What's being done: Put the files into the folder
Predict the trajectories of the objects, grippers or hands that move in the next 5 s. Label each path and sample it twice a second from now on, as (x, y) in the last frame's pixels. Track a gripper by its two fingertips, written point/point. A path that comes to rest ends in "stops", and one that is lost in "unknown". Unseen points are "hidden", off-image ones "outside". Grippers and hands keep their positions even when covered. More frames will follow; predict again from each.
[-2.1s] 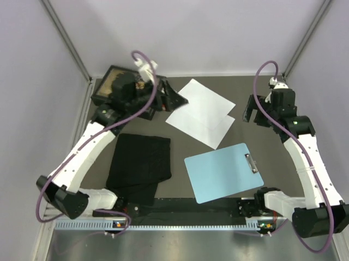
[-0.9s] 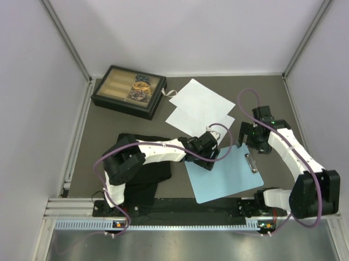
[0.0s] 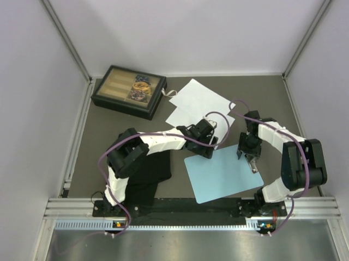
light blue clipboard: (223, 172) (222, 172) (221, 166) (220, 163) stops
white paper sheet: (202, 103) (202, 103) (202, 103) (202, 103) (202, 103) (202, 103) (202, 103) (202, 103) (203, 103) (206, 103) (209, 101)
robot's left gripper: (199, 151)/(210, 156) (198, 141)/(210, 144) (184, 144)/(197, 146) (188, 145)/(202, 147) (200, 122)/(213, 122) (203, 110)/(211, 107) (202, 121)/(209, 119) (202, 122)/(208, 119) (203, 122)/(208, 119) (204, 121)/(209, 118) (206, 119)/(210, 115)
robot's right gripper: (240, 158)/(249, 160) (248, 160)/(249, 160) (247, 158)/(248, 158) (241, 154)/(248, 156) (223, 105)/(235, 111) (225, 112)/(234, 117) (225, 123)/(234, 129) (219, 127)/(227, 133) (214, 127)/(222, 133) (211, 124)/(219, 131) (212, 119)/(219, 128)

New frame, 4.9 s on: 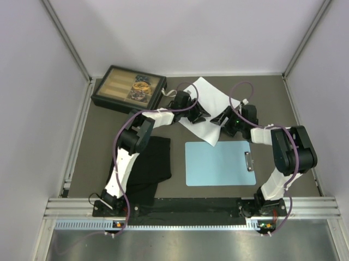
white paper sheet: (204, 116) (208, 113) (208, 113) (209, 112) (215, 107) (220, 116) (214, 126) (205, 137) (202, 149) (206, 155) (208, 156)
white paper sheet: (208, 102) (213, 100) (213, 100) (213, 100) (217, 91) (215, 94) stops
robot's left gripper: (205, 120)/(209, 116) (207, 117)/(211, 112) (207, 116)/(211, 112) (208, 116)/(213, 112) (204, 112)/(215, 107) (206, 106)/(219, 104) (189, 120)/(203, 120) (166, 114)/(182, 113) (178, 122)/(192, 122) (190, 133)/(203, 133) (195, 144)/(207, 142)
robot's right gripper: (211, 120)/(219, 128) (213, 121)/(219, 130) (217, 123)/(221, 130) (222, 125)/(223, 127) (230, 112)/(230, 112) (239, 120)/(239, 120) (241, 111)/(241, 111) (201, 129)/(201, 129) (225, 148)/(225, 148) (231, 153)/(232, 153) (237, 159)/(238, 159)

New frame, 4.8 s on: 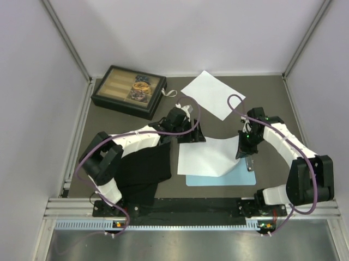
light blue clipboard: (220, 163) (220, 163) (220, 163) (220, 163) (220, 163) (220, 162) (220, 150) stops
white paper sheet: (209, 156) (205, 157) (204, 159) (204, 159) (204, 159) (205, 158) (207, 143) stops
robot's left gripper: (193, 141)/(205, 140) (197, 145)/(209, 144) (198, 153)/(210, 153) (205, 170)/(213, 174) (205, 186)/(213, 190) (204, 185)/(212, 188) (198, 165)/(208, 167) (199, 148)/(212, 150) (185, 114)/(199, 113) (183, 118)/(196, 118) (182, 126)/(195, 125)
robot's right gripper: (237, 158)/(237, 158) (232, 156)/(243, 159) (242, 145)/(261, 152) (243, 150)/(258, 158) (240, 150)/(255, 158) (240, 150)/(254, 157) (240, 147)/(254, 154) (236, 144)/(251, 151) (227, 142)/(241, 148) (225, 139)/(239, 145) (227, 143)/(240, 149)

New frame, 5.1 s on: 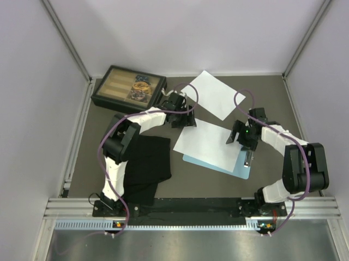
light blue clipboard: (220, 150) (220, 150) (220, 150) (220, 150) (220, 150) (220, 149) (218, 149) (217, 149) (216, 147) (214, 144) (214, 144)
robot's left gripper: (184, 127)/(196, 126) (185, 130)/(197, 129) (185, 132)/(197, 131) (183, 133)/(196, 132) (201, 142)/(213, 142) (214, 146)/(225, 147) (213, 145)/(224, 147) (211, 146)/(222, 148) stops
robot's right gripper: (227, 143)/(241, 149) (228, 143)/(242, 149) (230, 143)/(244, 149) (234, 146)/(248, 152) (241, 151)/(248, 154) (244, 154)/(247, 155) (246, 154)/(246, 154) (244, 154)/(244, 154) (243, 148)/(243, 148) (240, 144)/(240, 144) (240, 143)/(240, 144)

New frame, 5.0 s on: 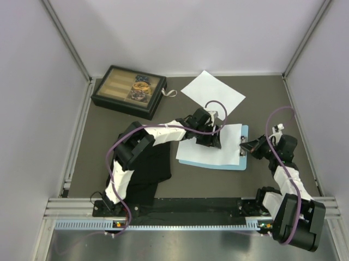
light blue clipboard: (214, 144) (214, 144) (214, 146) (213, 148) (211, 150) stops
robot's left gripper: (210, 147)/(221, 148) (213, 147)/(223, 148) (215, 148)/(225, 149) (215, 148)/(227, 150) (209, 147)/(222, 149) (216, 111)/(227, 110) (216, 97)/(221, 95) (214, 100)/(216, 98) stops
robot's right gripper: (240, 144)/(240, 144) (240, 144)/(241, 144) (241, 148)/(241, 148) (242, 143)/(249, 151) (238, 141)/(248, 148) (235, 116)/(246, 125) (235, 108)/(243, 117) (232, 100)/(241, 109) (225, 97)/(233, 106) (222, 98)/(228, 108) (222, 101)/(226, 112)

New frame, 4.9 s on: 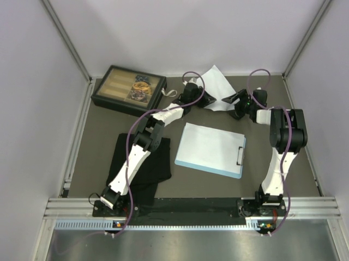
white paper sheet: (215, 91) (217, 93) (220, 97) (221, 99) (222, 99) (222, 99) (223, 99) (221, 99) (192, 128) (189, 147) (201, 148)
robot's left gripper: (214, 101)/(215, 100) (214, 101)/(215, 100) (214, 101)/(215, 100) (214, 102)/(215, 101) (216, 104)/(217, 103) (216, 104)/(217, 103) (216, 104)/(223, 100) (205, 88)/(216, 86) (150, 97)/(166, 96) (173, 119)/(188, 117) (183, 127)/(196, 125)
robot's right gripper: (222, 100)/(226, 111) (223, 103)/(226, 115) (218, 107)/(222, 118) (231, 105)/(240, 115) (238, 109)/(248, 119) (233, 106)/(240, 116) (234, 107)/(234, 107) (223, 84)/(223, 84) (189, 117)/(189, 117) (214, 145)/(214, 145) (225, 143)/(225, 143)

